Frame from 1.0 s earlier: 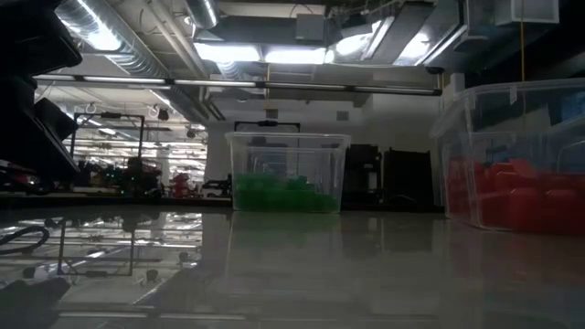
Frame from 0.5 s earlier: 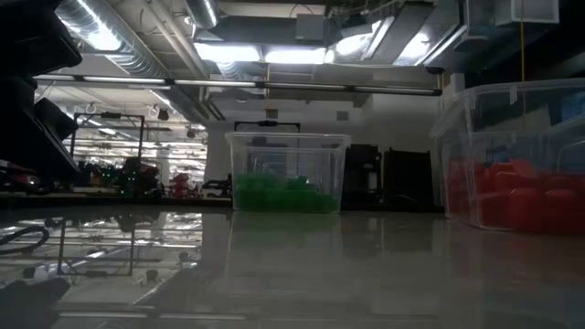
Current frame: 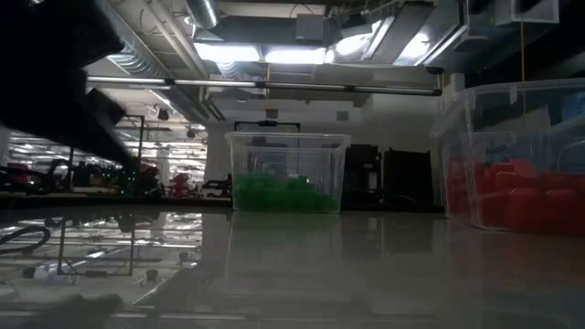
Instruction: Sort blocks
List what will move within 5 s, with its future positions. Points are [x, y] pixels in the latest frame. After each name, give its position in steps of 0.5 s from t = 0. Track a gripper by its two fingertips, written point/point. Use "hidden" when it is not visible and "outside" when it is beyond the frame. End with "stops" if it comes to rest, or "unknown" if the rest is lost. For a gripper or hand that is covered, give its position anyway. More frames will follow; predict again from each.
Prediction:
robot's left gripper: [128, 163]/[127, 163] [208, 109]/[207, 109] [229, 119]/[229, 119] [222, 109]/[221, 108] [201, 95]/[201, 95] [165, 97]/[165, 97] [156, 93]/[156, 92] stops
robot's right gripper: [530, 5]/[480, 11] [425, 68]/[400, 59] [443, 47]/[439, 45] [478, 55]/[458, 54] [468, 89]/[449, 85] stops

